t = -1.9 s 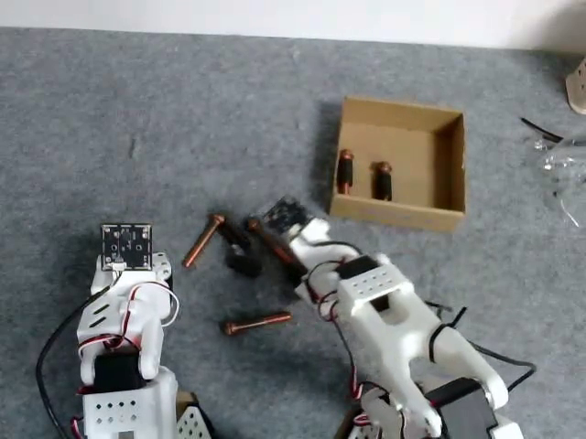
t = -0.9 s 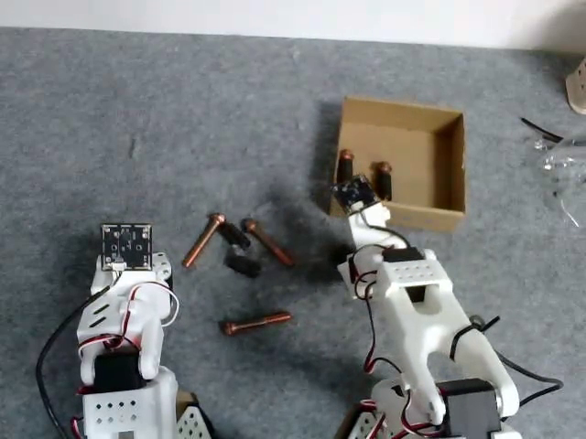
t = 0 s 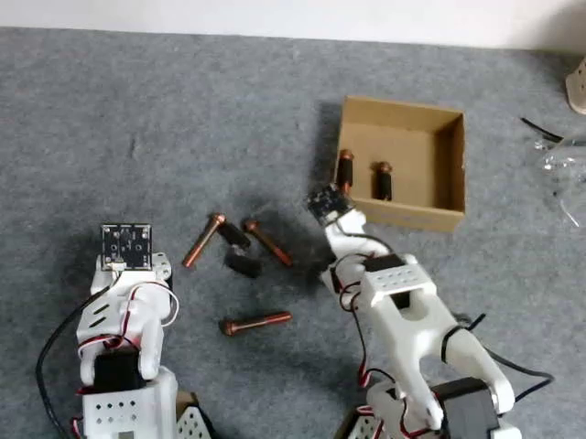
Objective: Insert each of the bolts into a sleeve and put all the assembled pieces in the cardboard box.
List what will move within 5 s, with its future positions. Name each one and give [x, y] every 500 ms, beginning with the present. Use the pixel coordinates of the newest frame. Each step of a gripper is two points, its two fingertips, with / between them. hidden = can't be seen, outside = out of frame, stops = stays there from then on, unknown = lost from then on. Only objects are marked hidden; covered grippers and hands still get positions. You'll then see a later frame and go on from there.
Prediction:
left gripper: [131, 257]/[140, 257] [131, 257]/[140, 257] [131, 257]/[140, 257] [135, 257]/[144, 257] [156, 251]/[169, 253] [167, 244]/[186, 250] [179, 238]/[203, 247] [189, 232]/[217, 243] [193, 228]/[219, 240] [209, 230]/[220, 236] [195, 227]/[206, 232]
right gripper: [332, 273]/[347, 264] [321, 277]/[336, 268] [322, 277]/[337, 268] [342, 269]/[358, 262] stops

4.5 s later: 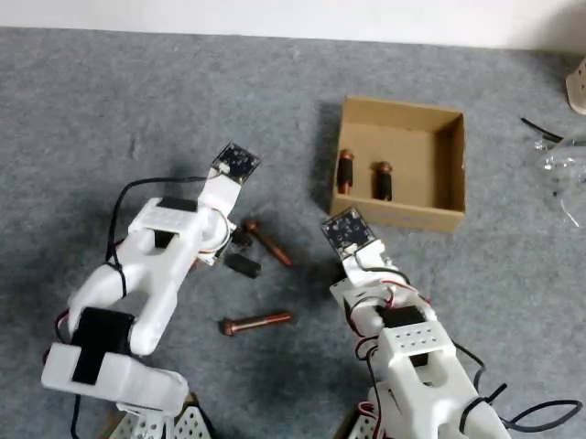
copper bolt: [209, 241] hidden [182, 224] [160, 193] [202, 191] [230, 193] [273, 213] [275, 215] [267, 212] [259, 209] [259, 210]
black sleeve: hidden hidden hidden [332, 238] [308, 252] [308, 252] [308, 252] [302, 251] [293, 250] [284, 250] [284, 250]
left gripper: [209, 230]/[220, 236] [195, 227]/[206, 232] [181, 216]/[193, 219] [156, 190]/[169, 191] [196, 186]/[209, 185] [220, 186]/[235, 183] [263, 206]/[277, 204] [264, 206]/[278, 204] [255, 201]/[269, 198] [245, 196]/[259, 192] [245, 196]/[259, 193]
right gripper: [344, 268]/[360, 261] [344, 267]/[359, 259] [340, 256]/[356, 248] [322, 239]/[339, 229] [298, 253]/[314, 241] [298, 253]/[314, 241] [298, 253]/[315, 241] [290, 253]/[307, 239] [281, 253]/[298, 237] [272, 252]/[288, 235] [272, 252]/[288, 235]

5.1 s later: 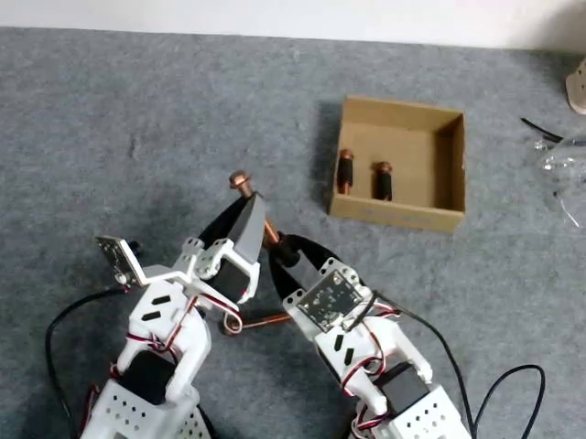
copper bolt: [259, 210] [262, 218] [278, 231] [295, 244] [305, 242] [327, 234] [344, 228] [359, 196] [373, 164] hidden hidden
black sleeve: [284, 250] [283, 251] [289, 248] [295, 245] [305, 243] [327, 236] [344, 230] [359, 197] [373, 163] hidden hidden
left gripper: [245, 197]/[259, 193] [248, 203]/[262, 199] [263, 219]/[292, 219] [278, 235]/[321, 239] [234, 205]/[303, 224] [194, 201]/[265, 199] [195, 214]/[272, 218] [191, 213]/[271, 214] [187, 212]/[270, 210] stops
right gripper: [272, 252]/[288, 235] [271, 253]/[287, 236] [279, 250]/[296, 233] [287, 247]/[305, 230] [291, 249]/[311, 229] [312, 232]/[333, 219] [330, 226]/[351, 214] [346, 193]/[366, 184] [362, 160]/[381, 153] [376, 159]/[395, 155] [386, 179]/[404, 178]

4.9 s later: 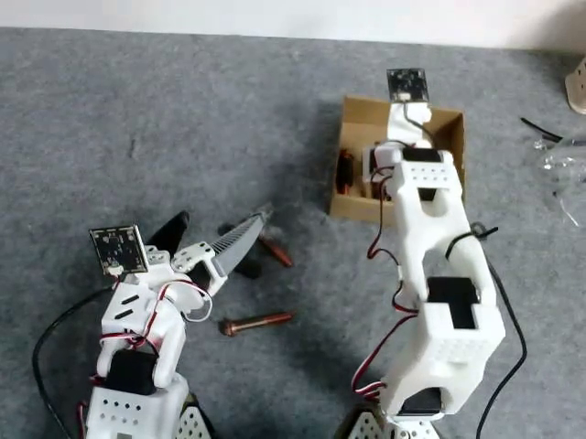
copper bolt: [267, 241] [267, 241] [267, 241] [267, 241] [267, 242] [266, 243] [265, 244] [265, 246] [268, 251] [270, 256] [259, 274]
copper bolt with black sleeve: [384, 182] hidden [359, 177] [362, 177] hidden hidden hidden [362, 177] stops
left gripper: [186, 212]/[270, 209] [186, 212]/[270, 209] [186, 212]/[270, 209] [185, 212]/[268, 209] [182, 211]/[263, 209] [175, 211]/[253, 207] [167, 211]/[242, 205] [160, 210]/[234, 204] stops
right gripper: [387, 176]/[405, 175] [378, 185]/[405, 185] [366, 188]/[404, 186] [342, 201]/[385, 193] [301, 219]/[346, 205] [279, 227]/[318, 213] [257, 235]/[289, 221] [241, 242]/[267, 228] [246, 247]/[268, 233] [251, 252]/[269, 239] [244, 272]/[261, 258]

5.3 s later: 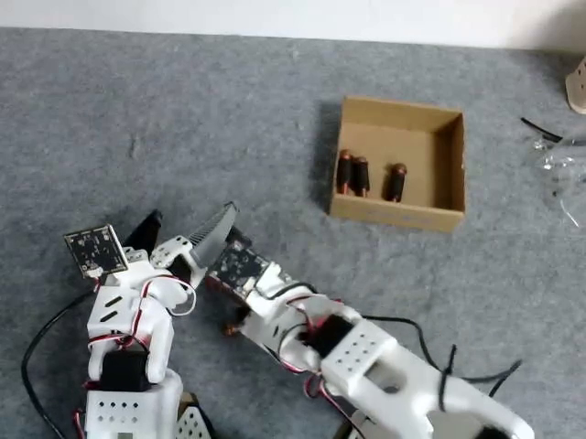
left gripper: [158, 210]/[233, 203] [148, 210]/[223, 200] [129, 210]/[201, 188] [125, 212]/[195, 188] [121, 214]/[189, 188] [118, 215]/[185, 188] [128, 211]/[197, 188] [131, 210]/[201, 188] [165, 209]/[233, 199] [185, 209]/[243, 205] [195, 223]/[248, 222]
right gripper: [229, 299]/[246, 282] [233, 298]/[255, 275] [235, 273]/[255, 252] [236, 272]/[253, 253] [237, 272]/[252, 255] [238, 272]/[250, 257] [240, 271]/[251, 257] [277, 260]/[291, 248] [316, 262]/[331, 252] [332, 267]/[348, 257] [332, 268]/[348, 258]

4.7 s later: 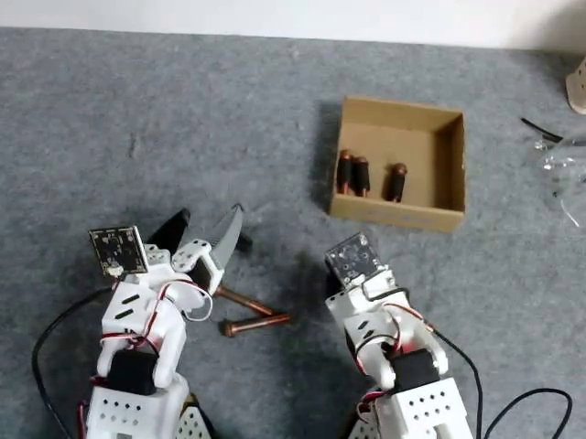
copper bolt: [241, 299] [241, 299] hidden [241, 299] [241, 299] [240, 299] [234, 300] [229, 301] [224, 302] [223, 302] hidden
copper bolt: [256, 323] [256, 323] [256, 323] [256, 323] [256, 323] [256, 324] [253, 329] [251, 334] stops
left gripper: [187, 209]/[239, 205] [201, 232]/[253, 233] [224, 278]/[270, 294] [220, 286]/[268, 297] [216, 285]/[271, 291] [220, 289]/[274, 292] [219, 289]/[259, 292] [218, 290]/[244, 291] [217, 290]/[231, 290] [210, 286]/[223, 288] [200, 281]/[212, 283]

